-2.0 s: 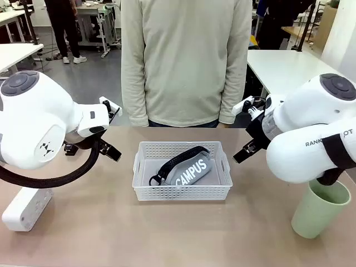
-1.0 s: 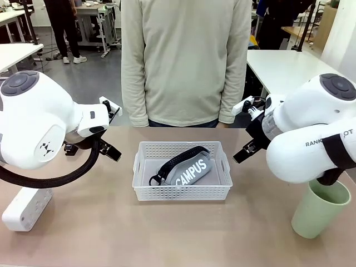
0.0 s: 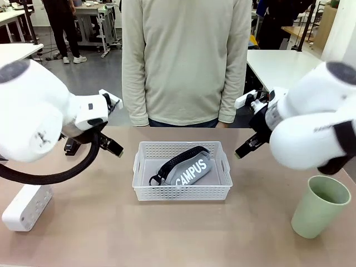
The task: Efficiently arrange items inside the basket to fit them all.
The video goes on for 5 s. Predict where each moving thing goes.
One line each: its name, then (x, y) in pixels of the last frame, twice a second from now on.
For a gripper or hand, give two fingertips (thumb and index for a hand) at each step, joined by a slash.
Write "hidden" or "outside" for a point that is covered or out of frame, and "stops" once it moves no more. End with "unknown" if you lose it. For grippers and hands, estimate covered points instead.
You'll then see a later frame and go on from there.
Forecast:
gray zippered pencil pouch: (185, 168) (185, 168) (185, 168) (193, 162) (202, 158) (208, 166) stops
hand on the left: (149, 137)/(145, 145) (149, 137)/(145, 145) (165, 113)/(168, 122) (186, 133)/(182, 146) (206, 143)/(201, 160) (216, 166)/(216, 185) (173, 113)/(173, 122) (144, 133)/(140, 141) (138, 134)/(135, 143) stops
hand on the right: (215, 133)/(218, 142) (215, 133)/(218, 141) (209, 116)/(208, 125) (200, 127)/(206, 136) (199, 131)/(208, 140) (206, 140)/(215, 147) (210, 110)/(211, 114) (204, 129)/(207, 136) (199, 128)/(203, 135) (201, 128)/(205, 136) (204, 129)/(208, 137)
robot's left gripper: (120, 154)/(101, 142) (73, 108)/(48, 114) outside outside outside outside outside outside outside outside (16, 193)/outside
robot's right gripper: (257, 143)/(238, 155) (316, 111)/(299, 104) outside outside outside stops

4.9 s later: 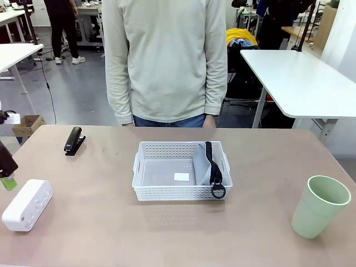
white power strip: (28, 205) (28, 205) (27, 205) (28, 205) (27, 205) (27, 205) (29, 205) (22, 185) (12, 161) (3, 136) (3, 130)
hand on the left: (136, 134)/(132, 142) (150, 133)/(146, 141) (158, 134)/(154, 142) (158, 135)/(154, 143) (156, 136)/(152, 144) stops
hand on the right: (202, 129)/(206, 136) (214, 130)/(217, 137) (222, 131)/(226, 139) (223, 132)/(227, 140) (223, 133)/(226, 141) (222, 134)/(226, 142) (222, 134)/(225, 141) (221, 133)/(224, 141) (219, 132)/(223, 140) (218, 131)/(221, 139) (216, 131)/(219, 139)
robot's left gripper: (12, 189)/outside (33, 208)/(3, 206) (49, 203)/(17, 206) (51, 199)/(19, 202) (52, 205)/(20, 206) (41, 211)/(33, 211) (35, 212)/(34, 212) (39, 207)/(20, 207) outside outside outside

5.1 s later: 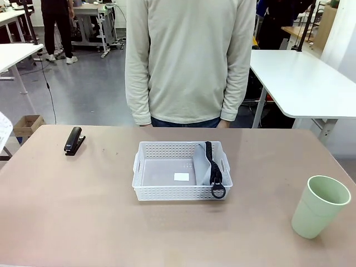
white power strip: (3, 130) (114, 136) (151, 144) (154, 152) (165, 159) (169, 164) (172, 168) stops
hand on the left: (154, 135)/(150, 143) (154, 134)/(150, 142) (154, 134)/(150, 142) (154, 134)/(150, 142) (154, 134)/(150, 142) (154, 134)/(150, 142) (155, 134)/(151, 142) (155, 133)/(151, 141) (158, 128)/(154, 135) (160, 124)/(156, 129) (162, 124)/(161, 131)
hand on the right: (216, 131)/(219, 139) (215, 130)/(219, 138) (214, 130)/(218, 138) (214, 130)/(217, 137) (214, 130)/(217, 137) (214, 130)/(218, 138) (215, 130)/(218, 138) (214, 130)/(217, 137) (211, 127)/(214, 133) (208, 124)/(211, 129) (189, 112)/(187, 121)
robot's left gripper: (4, 139)/outside (137, 134)/(120, 135) (169, 148)/(153, 149) (167, 152)/(151, 152) (176, 165)/(163, 161) (182, 173)/(170, 168) (184, 175)/(164, 166) (185, 174)/(163, 165) (183, 156)/(160, 149) (111, 99)/(91, 112) outside

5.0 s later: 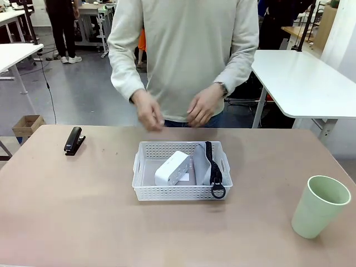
white power strip: (172, 169) (181, 169) (192, 169) stops
hand on the left: (162, 124)/(161, 131) (177, 167)/(172, 184) (187, 166)/(182, 184) (158, 116)/(159, 124) (141, 131)/(137, 140) (133, 136)/(129, 145) (134, 137)/(130, 146) (139, 137)/(135, 146) (150, 136)/(146, 145) (157, 137)/(153, 145) (159, 137)/(155, 145)
hand on the right: (189, 112)/(187, 121) (172, 132)/(177, 151) (175, 133)/(185, 152) (191, 111)/(190, 122) (198, 129)/(202, 137) (193, 128)/(197, 136) (197, 132)/(200, 140) (199, 130)/(202, 137) (214, 131)/(217, 139) (222, 133)/(225, 141) (224, 134)/(228, 142)
robot's left gripper: outside outside outside outside outside outside (9, 133)/(8, 149) (54, 132)/(30, 131) (58, 130)/(32, 127) (77, 123)/(55, 118) (75, 136)/(53, 132)

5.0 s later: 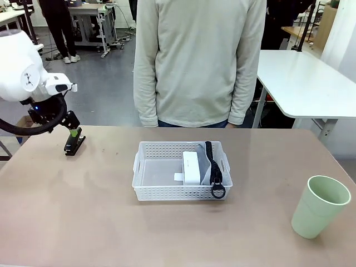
black stapler: (74, 141) (74, 141) (74, 141) (74, 141) (67, 143) (56, 145) (45, 147) (42, 162) (61, 153) (125, 145) (158, 155)
hand on the right: (224, 134)/(228, 142) (221, 133)/(225, 141) (220, 132)/(224, 140) (220, 132)/(223, 140) stops
robot's left gripper: (75, 136)/(53, 132) (88, 143)/(67, 142) (90, 143)/(69, 142) (84, 146)/(74, 145) (78, 147)/(73, 147) (78, 146)/(70, 145) (50, 148)/(44, 147) (46, 169)/(40, 167) (54, 163)/(47, 161) (141, 145)/(135, 140) (160, 162)/(155, 155)

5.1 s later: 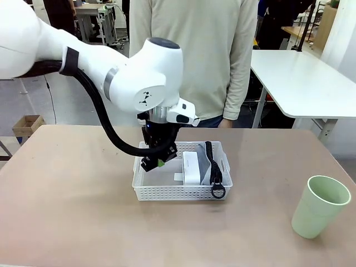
black stapler: (159, 159) (160, 169) (161, 173) (162, 174) (162, 174) (163, 175) (167, 174) (172, 173) (176, 172) stops
hand on the left: (158, 135)/(154, 144) (158, 135)/(154, 144) (158, 135)/(154, 144) (158, 135)/(154, 144) (157, 135)/(153, 144) (157, 135)/(153, 144) (161, 145)/(160, 158) (165, 155)/(167, 172) (167, 160)/(172, 179) (166, 156)/(172, 177) (160, 103)/(157, 109)
hand on the right: (217, 131)/(221, 139) (217, 131)/(221, 139) (217, 131)/(220, 139) (217, 131)/(220, 139) (217, 131)/(220, 139) (217, 131)/(220, 139) (197, 134)/(202, 149) (176, 138)/(183, 159) (165, 139)/(172, 162) (166, 135)/(171, 156) (197, 104)/(192, 112)
robot's left gripper: (161, 165)/(155, 159) (163, 176)/(157, 169) (162, 179)/(157, 172) (165, 183)/(155, 170) (167, 182)/(154, 165) (147, 145)/(136, 130) (36, 129)/(26, 128) outside outside stops

